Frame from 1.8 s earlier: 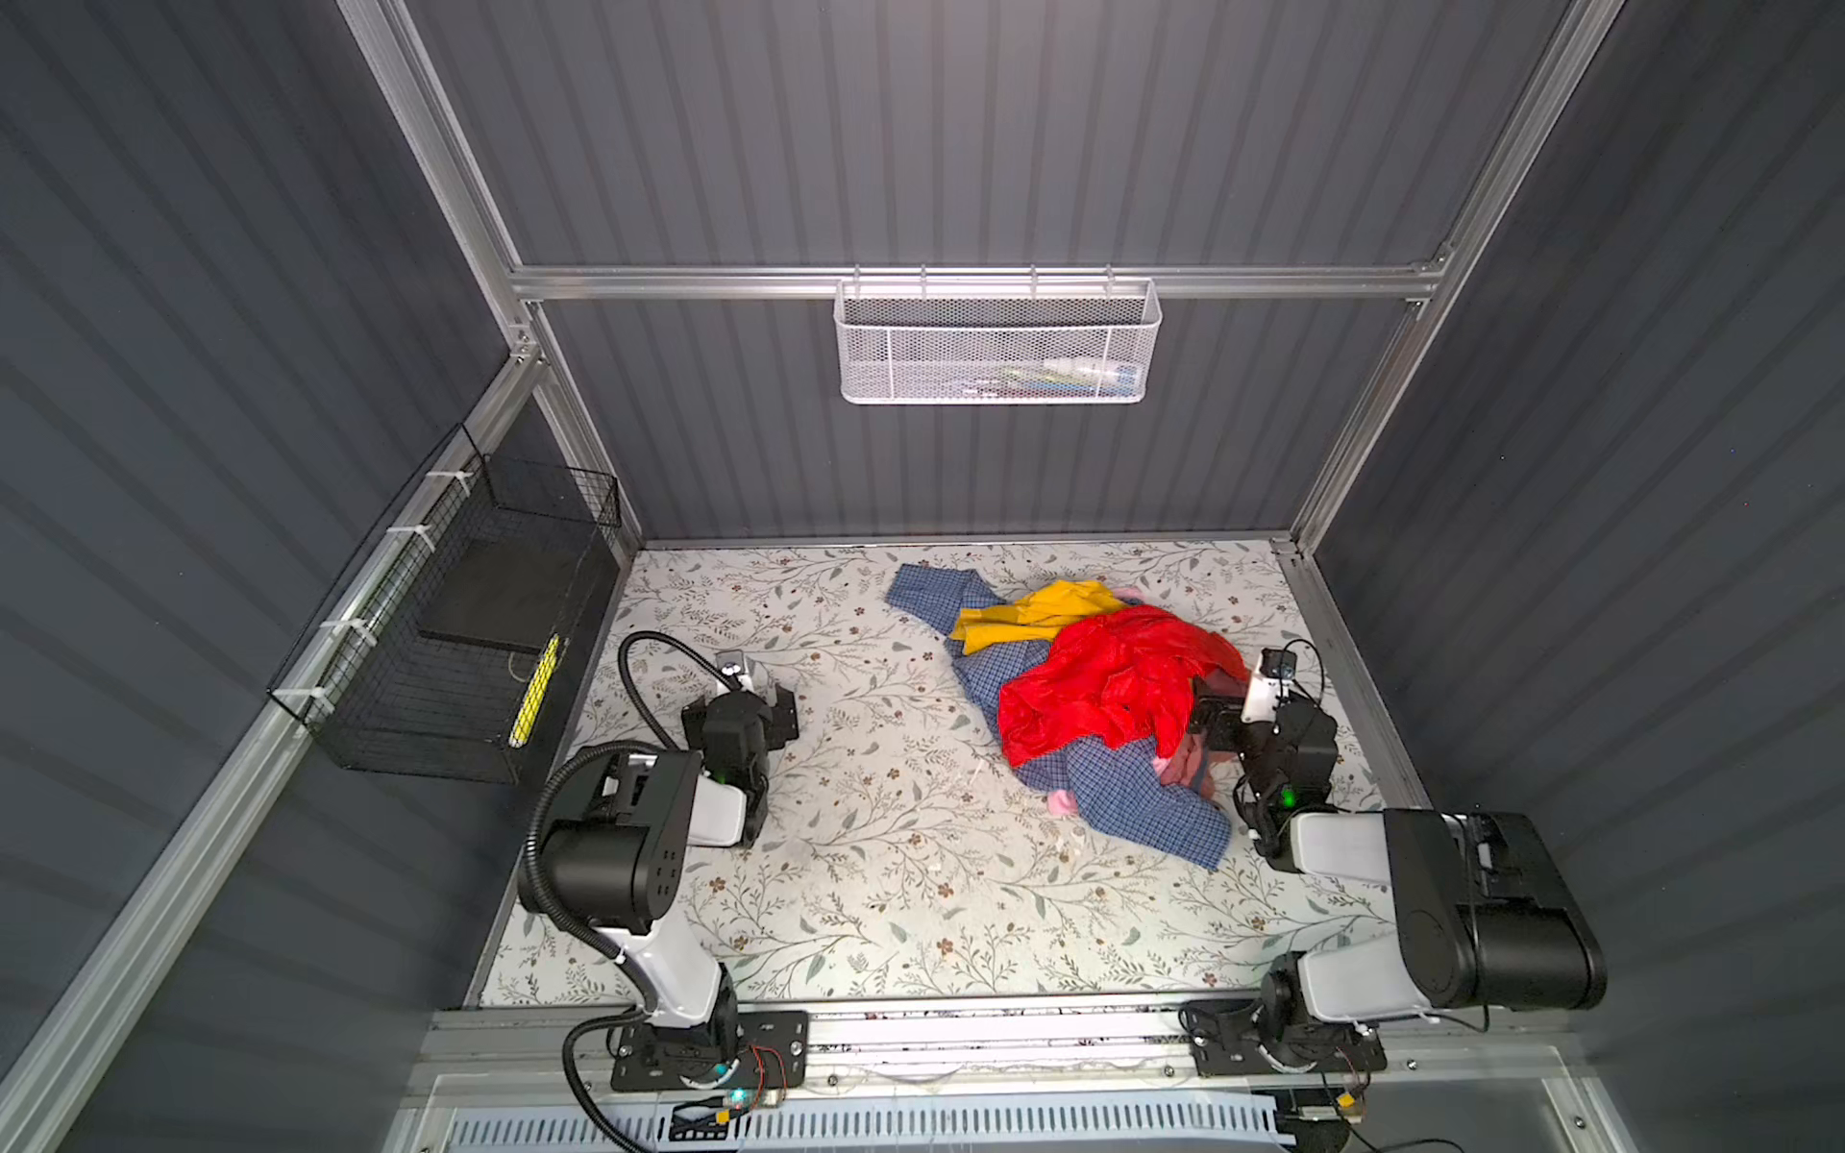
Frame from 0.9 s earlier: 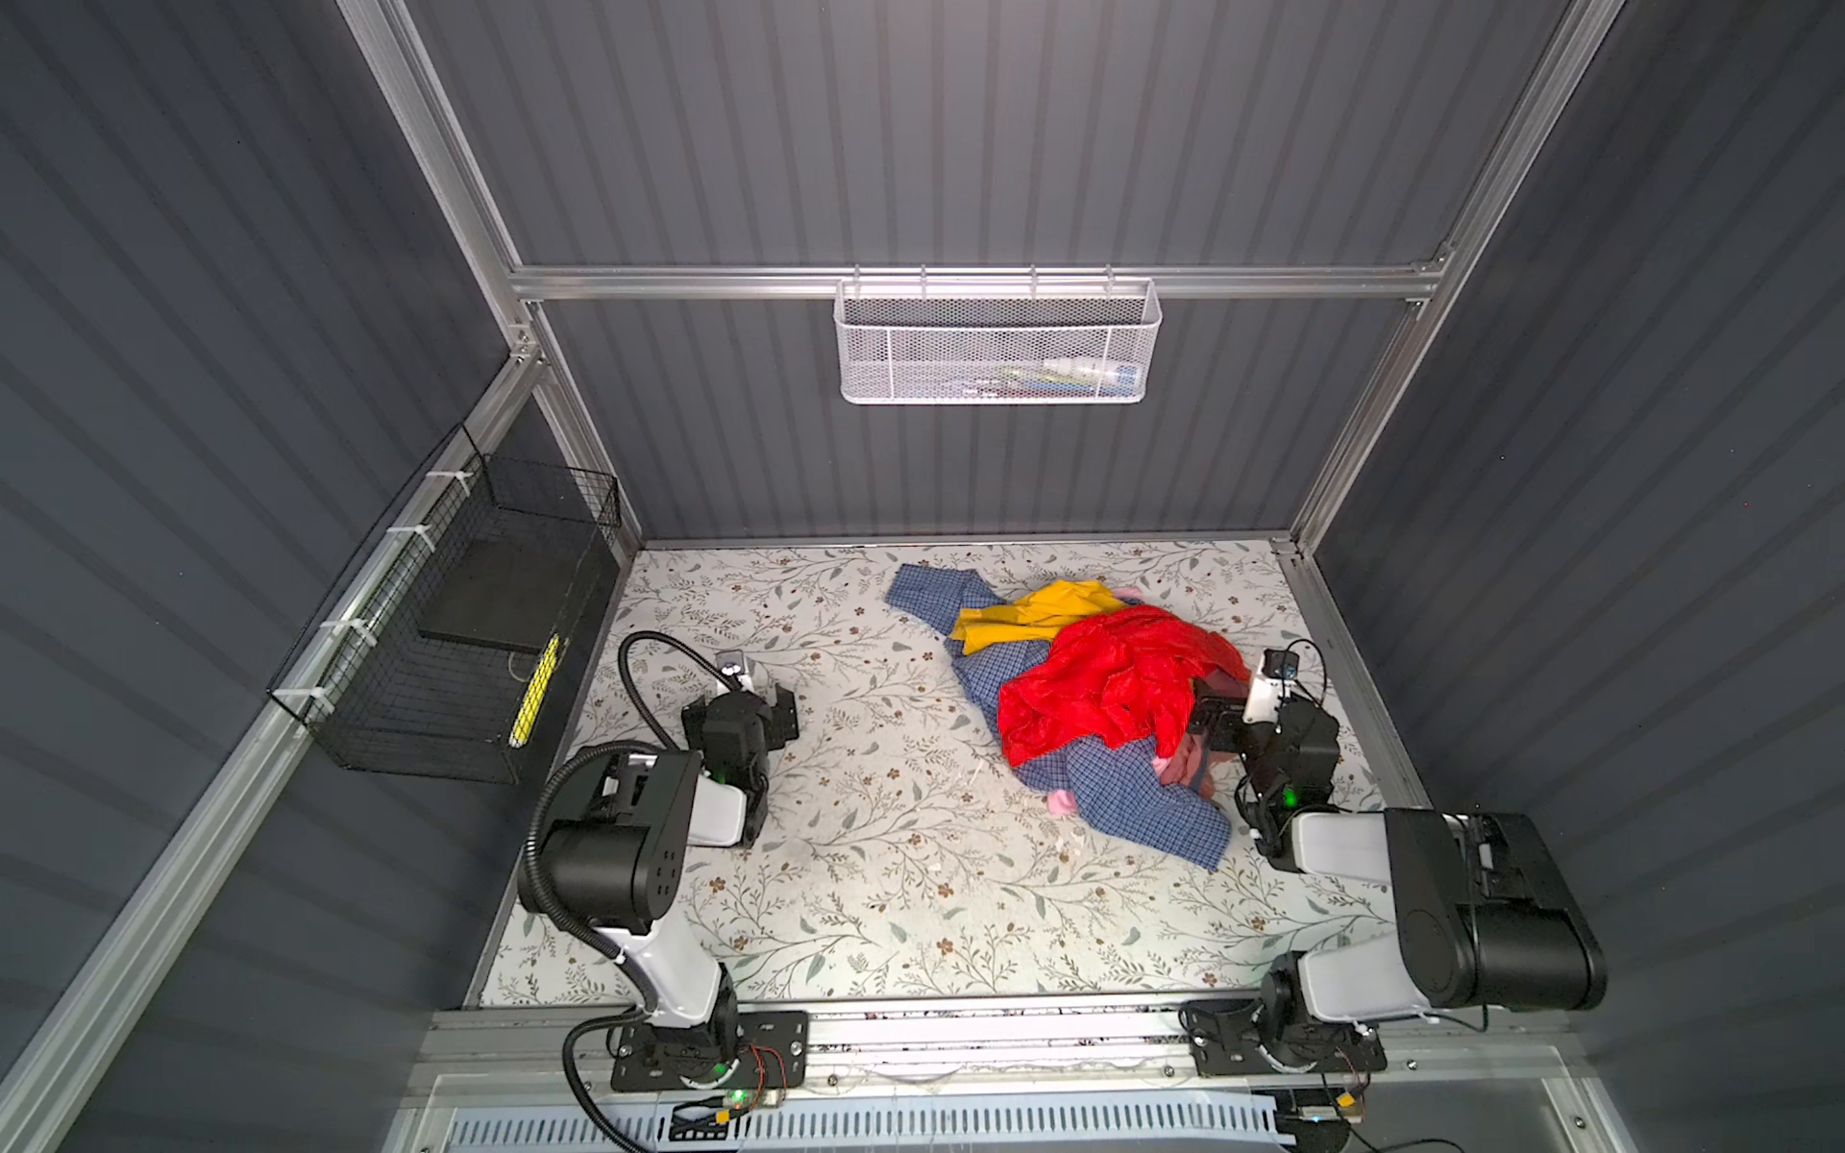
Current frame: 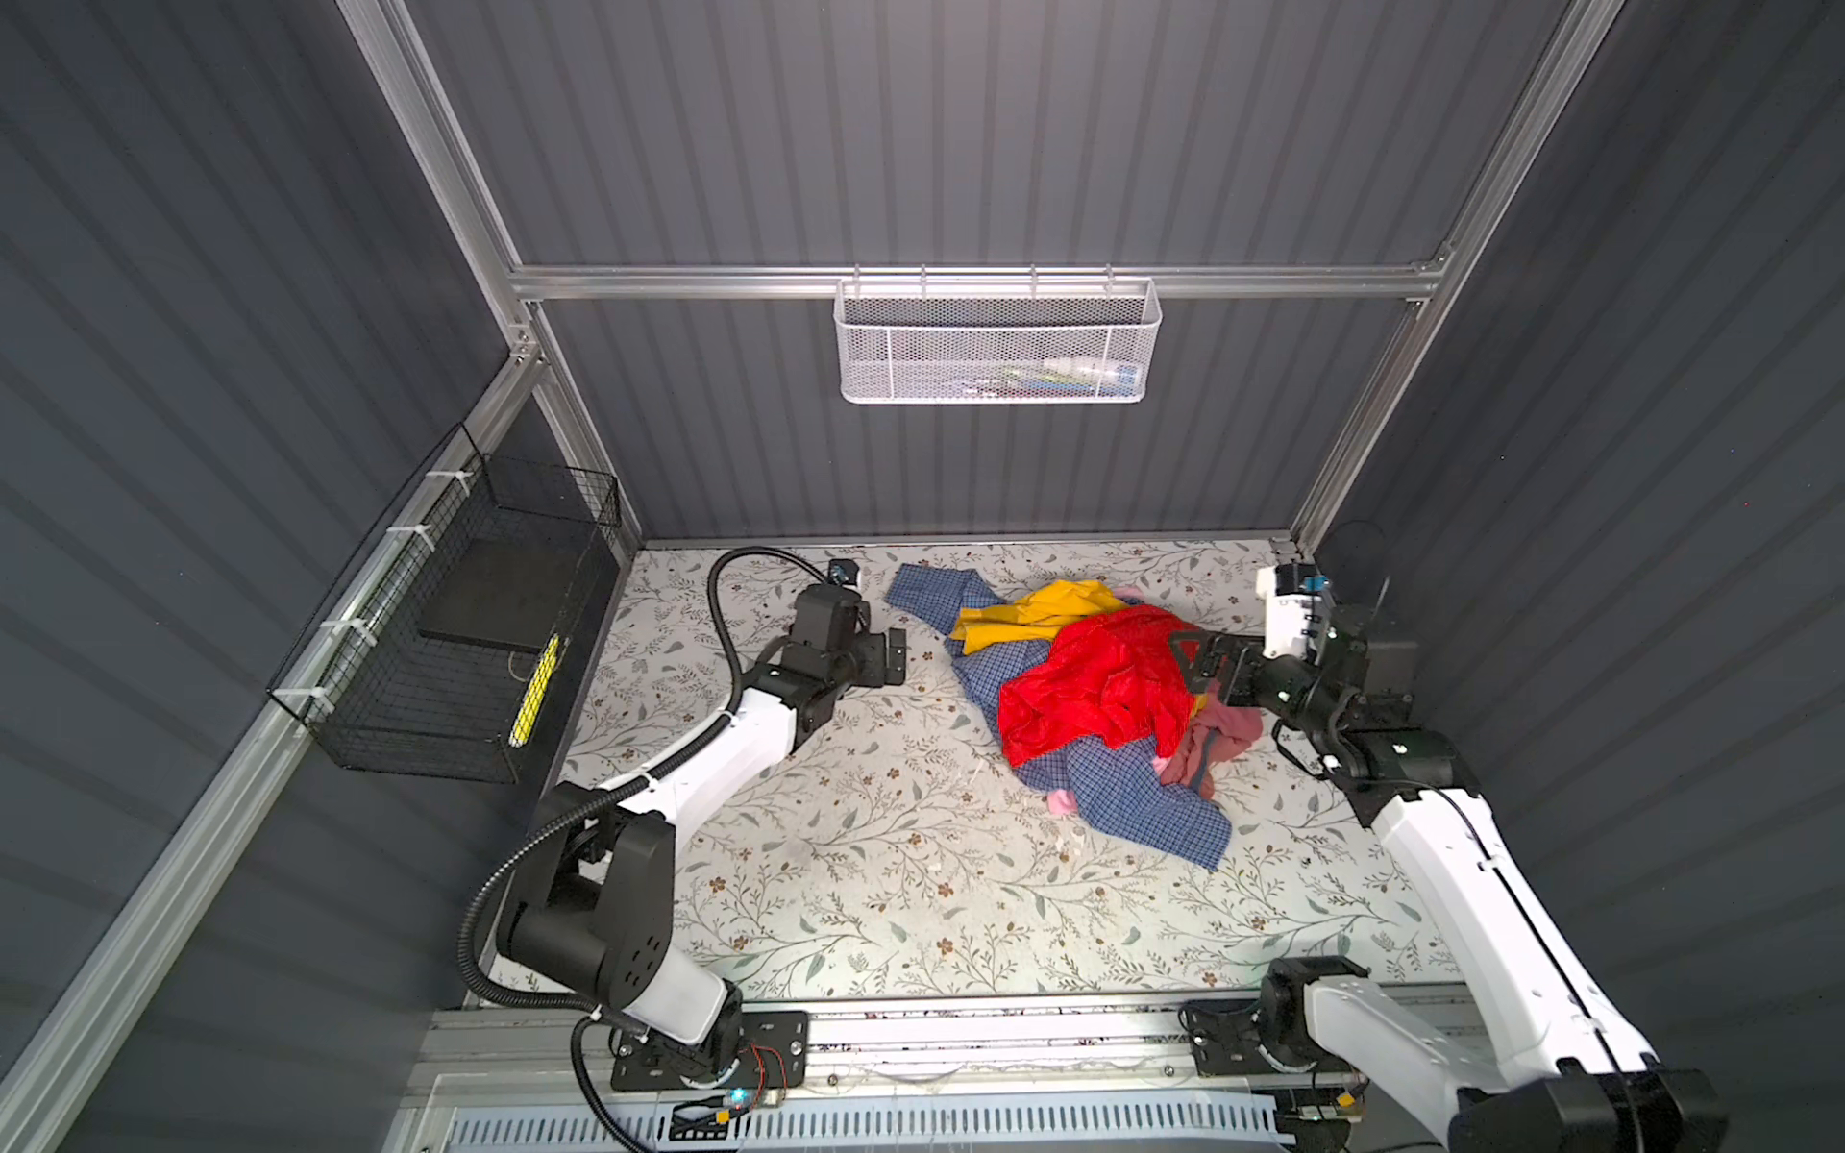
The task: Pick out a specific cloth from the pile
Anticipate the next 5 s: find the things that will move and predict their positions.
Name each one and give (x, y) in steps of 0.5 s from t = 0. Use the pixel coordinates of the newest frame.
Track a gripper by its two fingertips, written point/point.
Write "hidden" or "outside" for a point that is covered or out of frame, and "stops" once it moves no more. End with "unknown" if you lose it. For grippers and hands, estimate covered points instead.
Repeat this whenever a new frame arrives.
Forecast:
bright red cloth: (1113, 680) (1113, 680) (1113, 680) (1113, 680) (1113, 680) (1113, 680) (1113, 677) (1112, 670) (1110, 661) (1107, 651) (1068, 629)
blue checked cloth: (1067, 726) (1067, 726) (1067, 726) (1067, 726) (1067, 726) (1067, 726) (1067, 725) (1068, 723) (1079, 717) (1090, 712) (1075, 684)
robot's left gripper: (827, 636)/(896, 640) (871, 652)/(939, 664) (882, 657)/(949, 674) (882, 661)/(949, 679) (882, 664)/(949, 682) (882, 664)/(949, 682) (882, 664)/(949, 682) (881, 664)/(948, 682) (882, 656)/(948, 676) (895, 650)/(961, 673) (926, 651)/(988, 678)
robot's right gripper: (1171, 638)/(1233, 642) (1133, 724)/(1202, 720) (1164, 780)/(1209, 793) (1154, 769)/(1173, 778) (1156, 774)/(1171, 782) (1156, 762)/(1168, 769) (1147, 759)/(1154, 764) (1161, 750)/(1162, 751) (1185, 718)/(1186, 719) (1176, 684)/(1178, 686) (1133, 633)/(1135, 634)

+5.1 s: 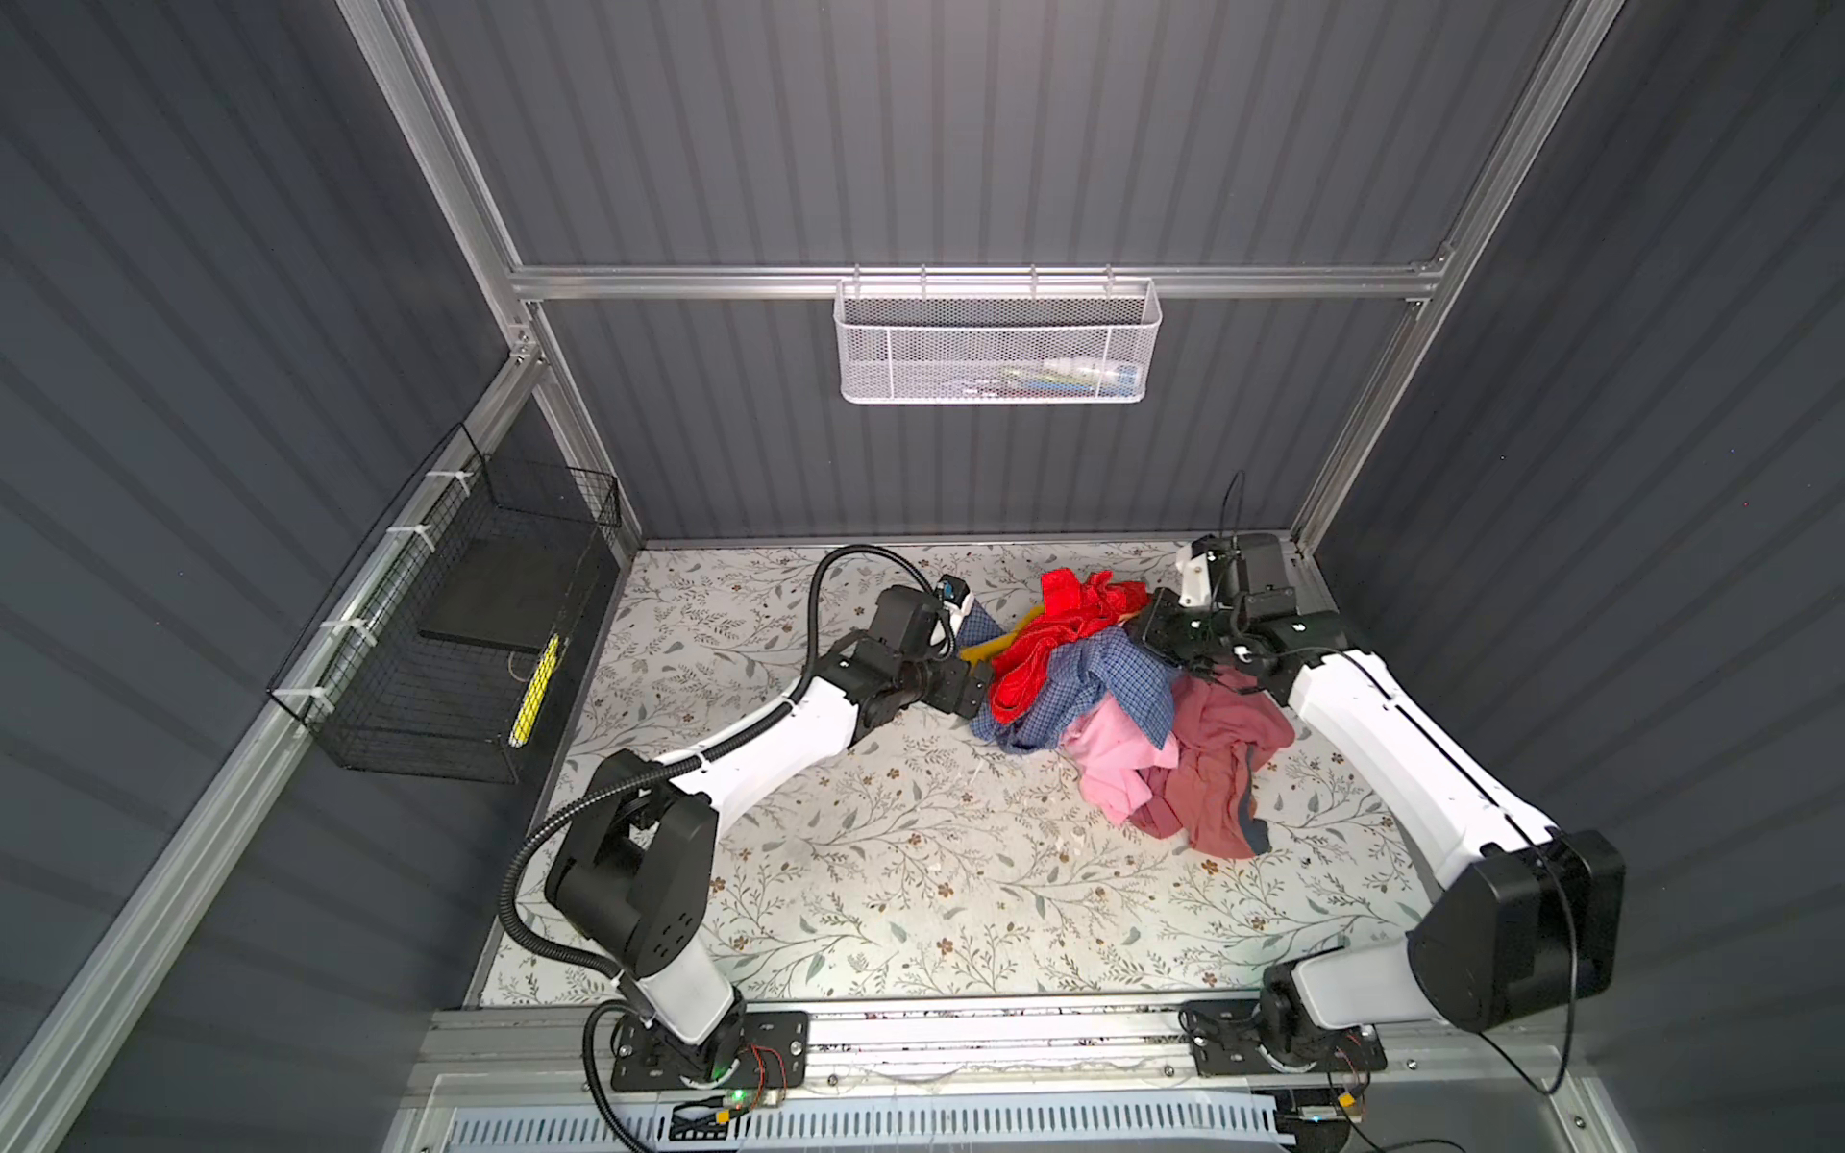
pink cloth: (1116, 752) (1104, 738) (1107, 736) (1107, 742) (1107, 744) (1107, 744) (1107, 744) (1112, 741) (1121, 736) (1148, 708) (1171, 643)
bright red cloth: (1061, 626) (1026, 614) (1026, 607) (1038, 608) (1045, 608) (1046, 608) (1046, 608) (1046, 606) (1044, 605) (1037, 607) (1005, 612)
yellow cloth: (1012, 637) (1130, 631) (1140, 629) (1132, 617) (1142, 619) (1144, 620) (1144, 620) (1144, 617) (1144, 613) (1121, 605) (1102, 579)
blue checked cloth: (1072, 680) (1052, 675) (1059, 675) (1056, 684) (1055, 686) (1055, 686) (1053, 684) (1050, 676) (1054, 672) (1053, 674) (1035, 675)
robot's left gripper: (928, 651)/(990, 678) (914, 650)/(978, 677) (894, 650)/(959, 675) stops
robot's right gripper: (1124, 629)/(1126, 630) (1057, 617)/(1059, 618) (1043, 585)/(1105, 600) (1146, 598)/(1226, 603) (1181, 767)/(1234, 777) (1094, 784)/(1151, 786) (1080, 758)/(1122, 762) (1104, 751)/(1107, 751) (1149, 714)/(1152, 714) (1188, 656)/(1192, 657) (1236, 553)/(1240, 554)

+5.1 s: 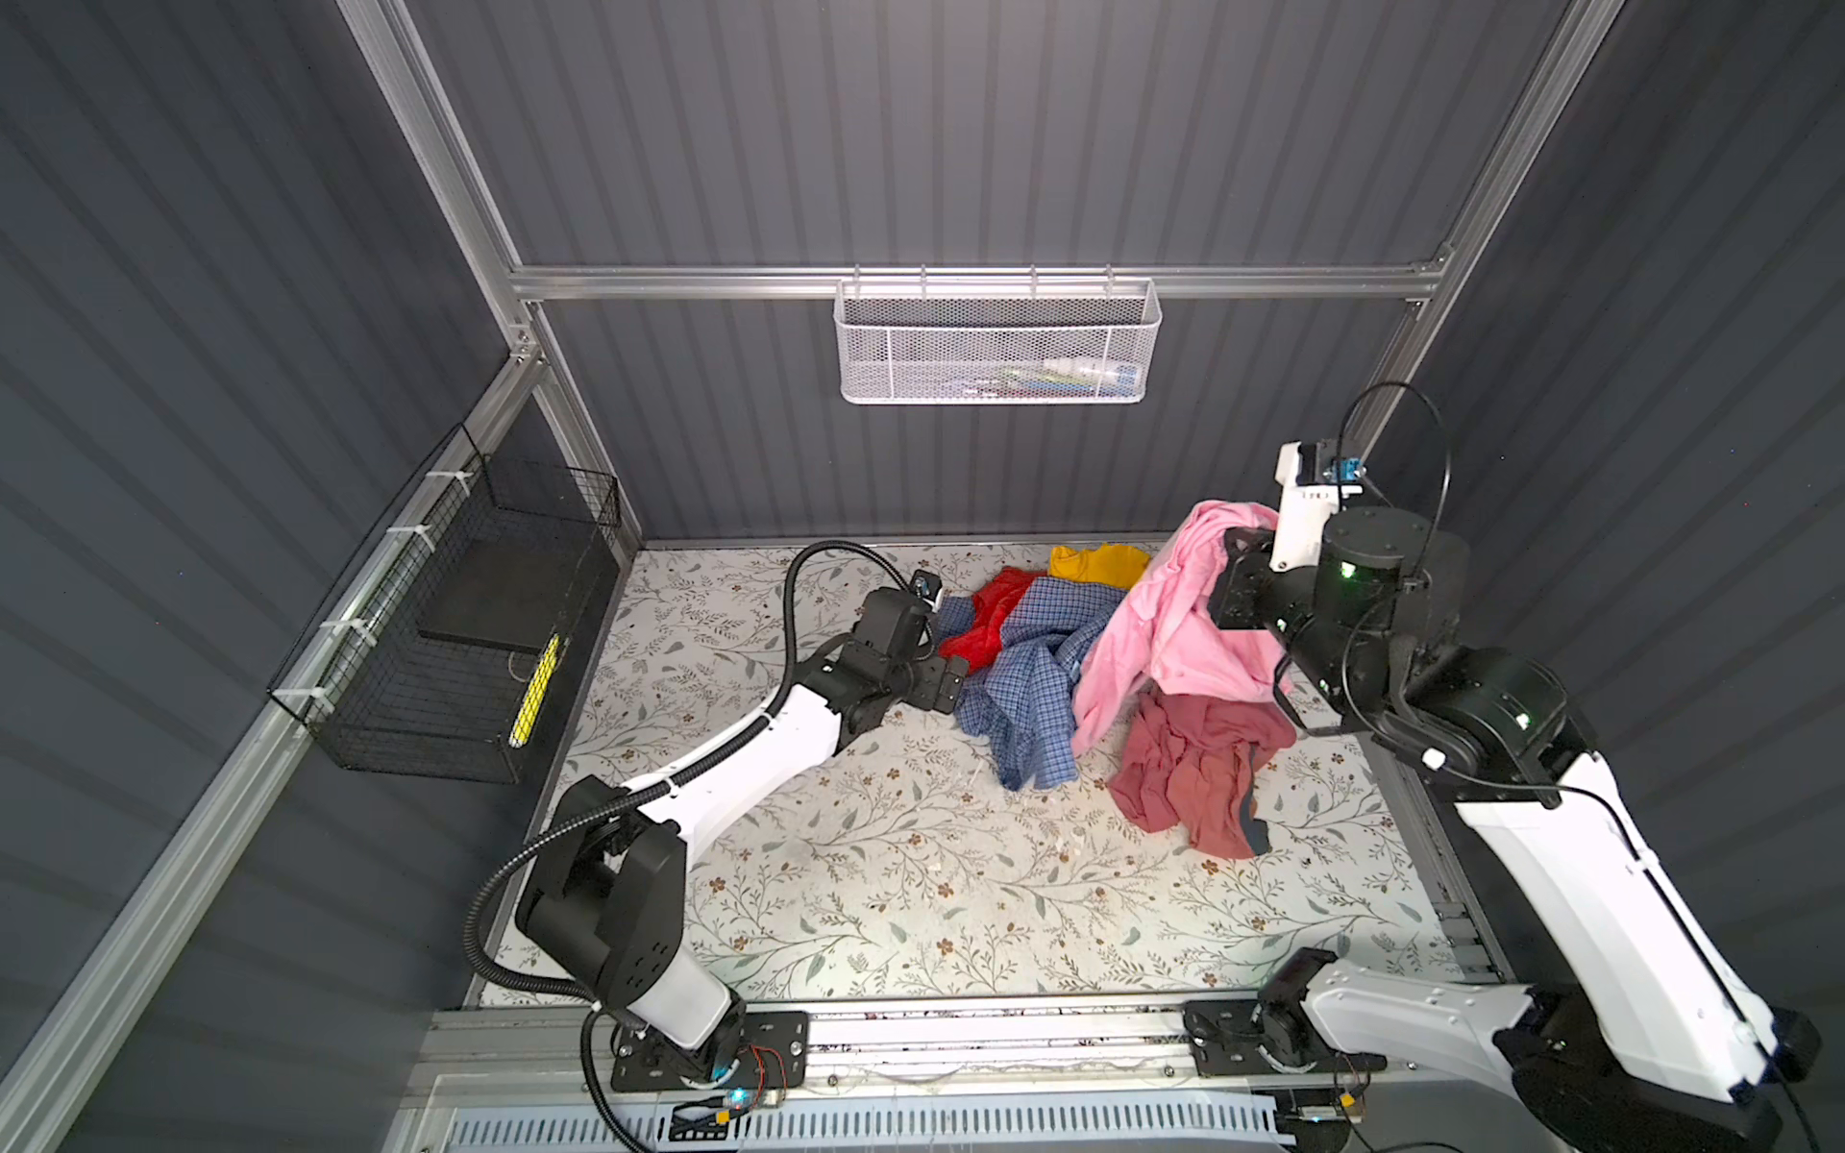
pink cloth: (1176, 623) (1173, 572) (1188, 540) (1118, 536) (1072, 537) (1094, 541) (1107, 549) (1094, 553) (1088, 551) (1078, 553) (1070, 548)
yellow cloth: (1098, 571) (1086, 576) (1085, 599) (1095, 614) stops
blue checked cloth: (1029, 675) (1028, 693) (1045, 733) (1054, 747) stops
robot's left gripper: (890, 644)/(957, 669) (904, 637)/(970, 663) (920, 633)/(985, 660) (972, 578)/(1033, 614) (1028, 518)/(1083, 559) (1077, 524)/(1106, 550) (1004, 529)/(1054, 563) (970, 550)/(1025, 586) (1000, 574)/(1050, 617) (1052, 544)/(1100, 577) (1043, 494)/(1045, 495)
robot's right gripper: (1229, 532)/(1234, 532) (1251, 443)/(1255, 442) (1299, 345)/(1304, 345) (1103, 367)/(1107, 366) (1069, 375)/(1071, 375) (1109, 382)/(1111, 382) (1150, 379)/(1152, 380) (1135, 377)/(1137, 378) (1125, 372)/(1127, 373) (1100, 391)/(1101, 391) (1106, 430)/(1116, 432)

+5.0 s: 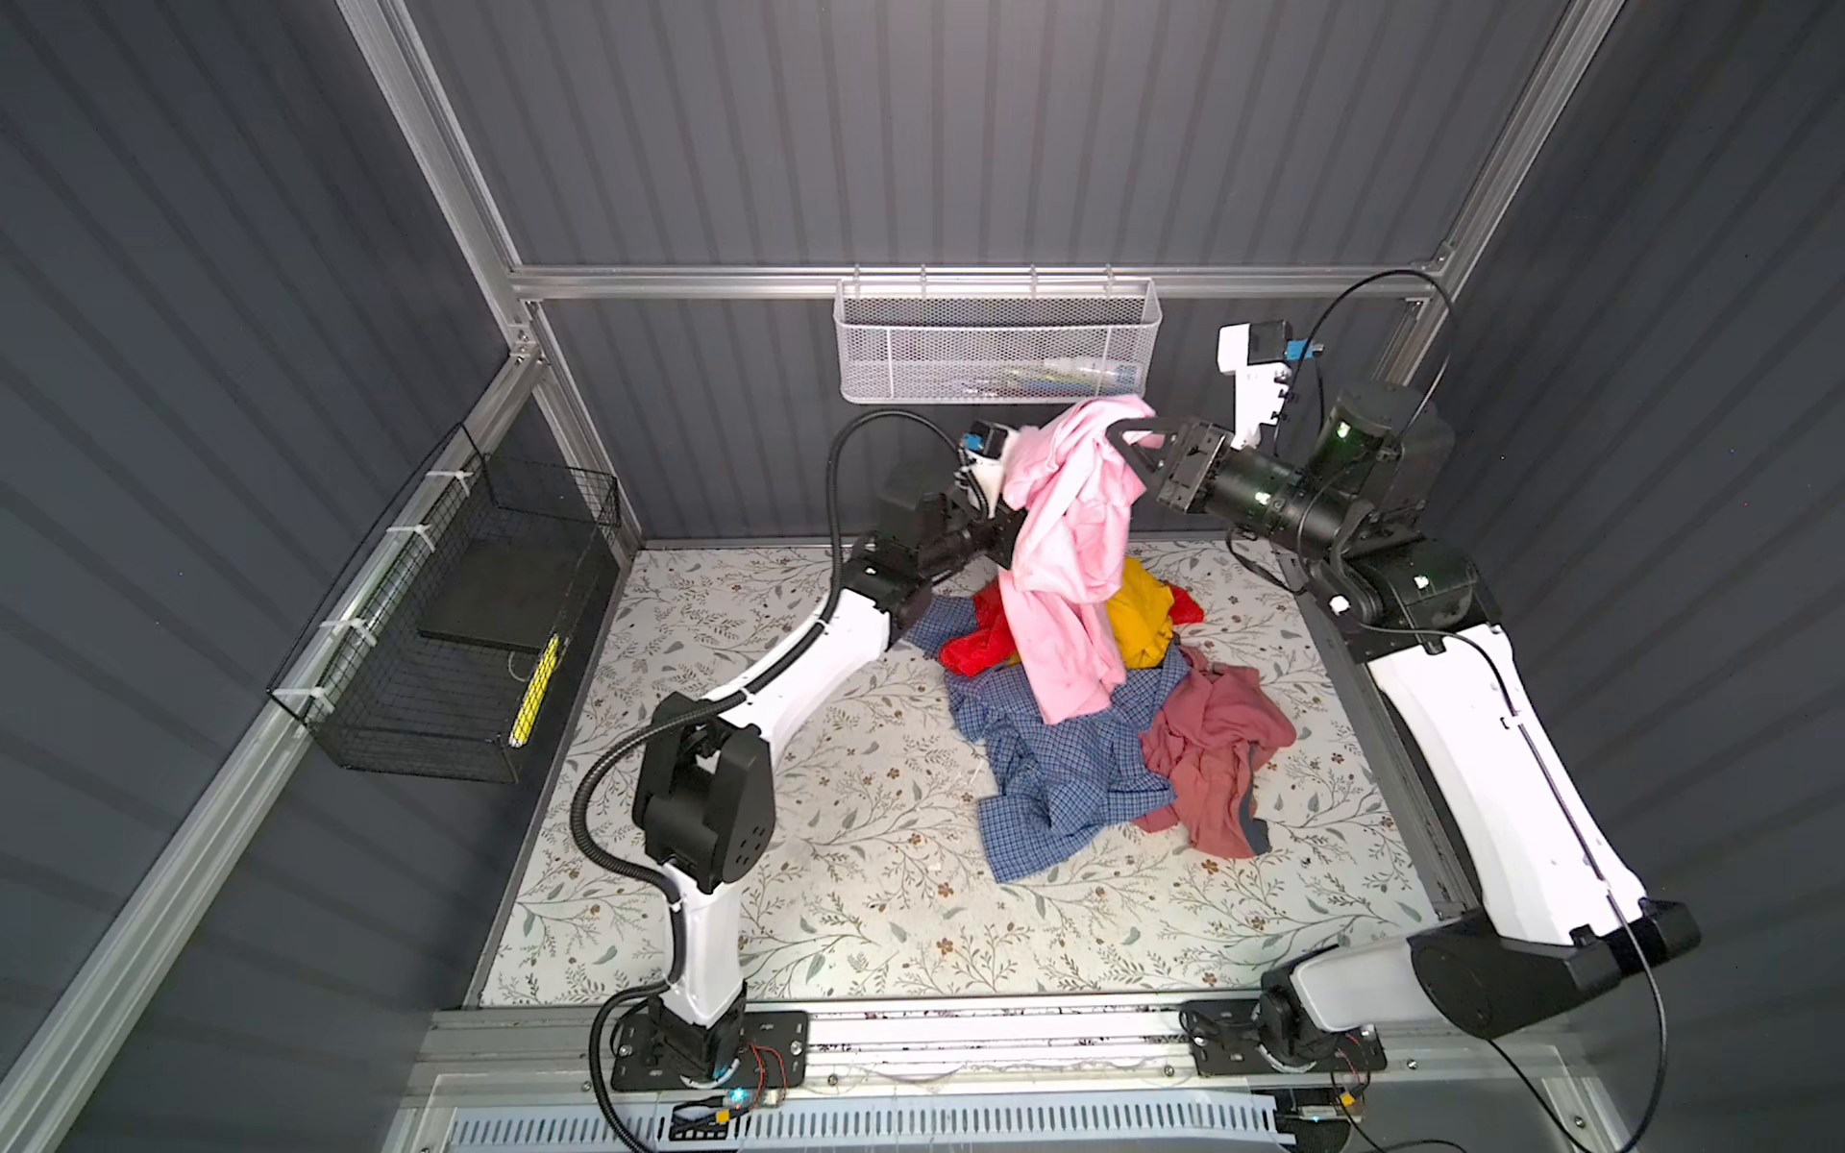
pink cloth: (1070, 548) (937, 499) (765, 564) (747, 614) (748, 624) (772, 648) (781, 659) (775, 662) (775, 657) stops
robot's left gripper: (1042, 494)/(1045, 495) (878, 400)/(881, 401) (701, 434)/(704, 434) (699, 535)/(702, 535) (676, 511)/(679, 511) (775, 591)/(778, 592) (766, 626)/(788, 628) (722, 646)/(782, 638) (754, 634)/(819, 630) (787, 671)/(849, 667) (798, 665)/(859, 664)
robot's right gripper: (1106, 430)/(1116, 432) (1052, 492)/(1103, 498) (1057, 569)/(1117, 575) (1081, 577)/(1145, 581) (1089, 587)/(1155, 592) (1099, 591)/(1167, 596) (1101, 597)/(1171, 601) (1101, 600)/(1171, 605) stops

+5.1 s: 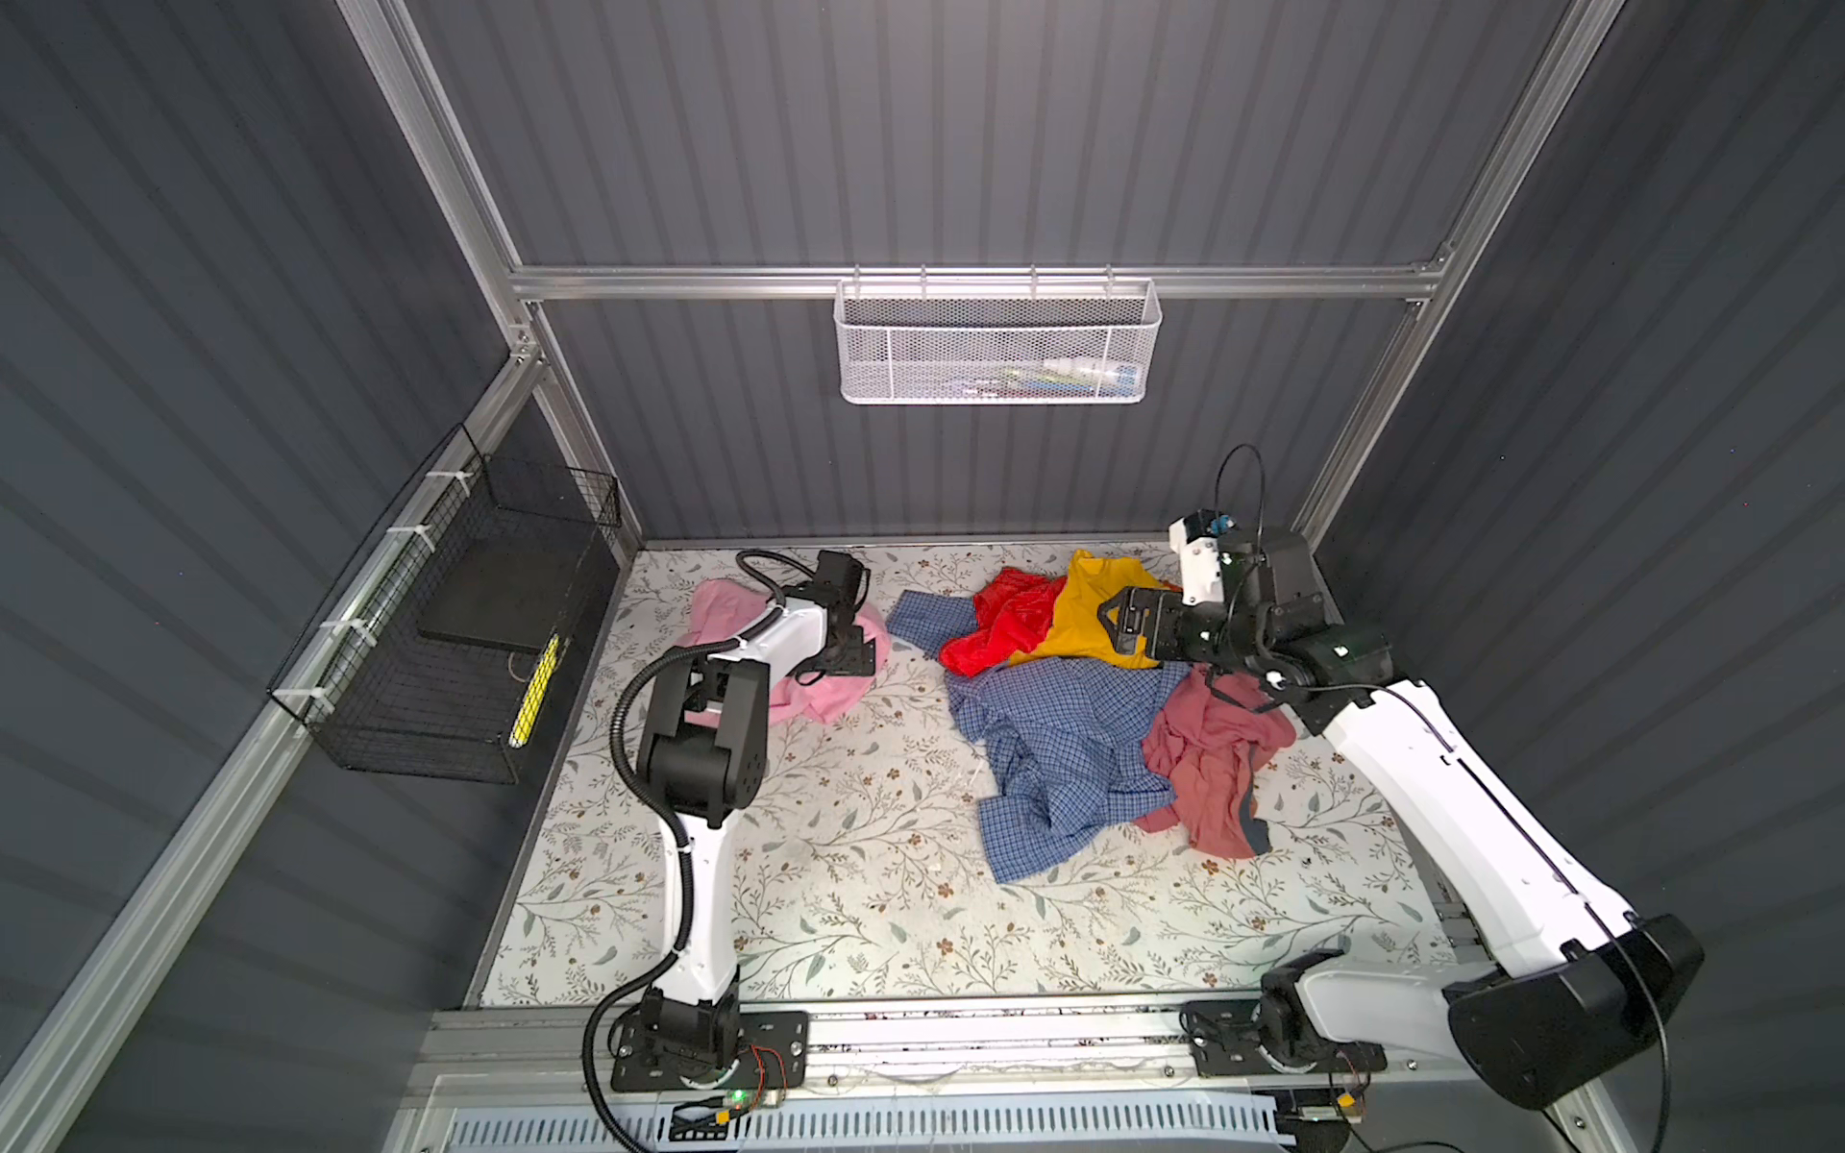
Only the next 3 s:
pink cloth: (773, 646) (727, 632) stops
robot's left gripper: (798, 666)/(857, 665) (757, 648)/(779, 649) (758, 638)/(790, 639) (765, 636)/(825, 639) (738, 673)/(807, 671) (700, 717)/(772, 711) (701, 734)/(769, 723)
robot's right gripper: (1100, 611)/(1169, 617) (1115, 608)/(1185, 615) (1119, 616)/(1190, 622) (1135, 626)/(1207, 630) (1175, 616)/(1249, 622) (1193, 731)/(1266, 736) (1205, 689)/(1276, 698)

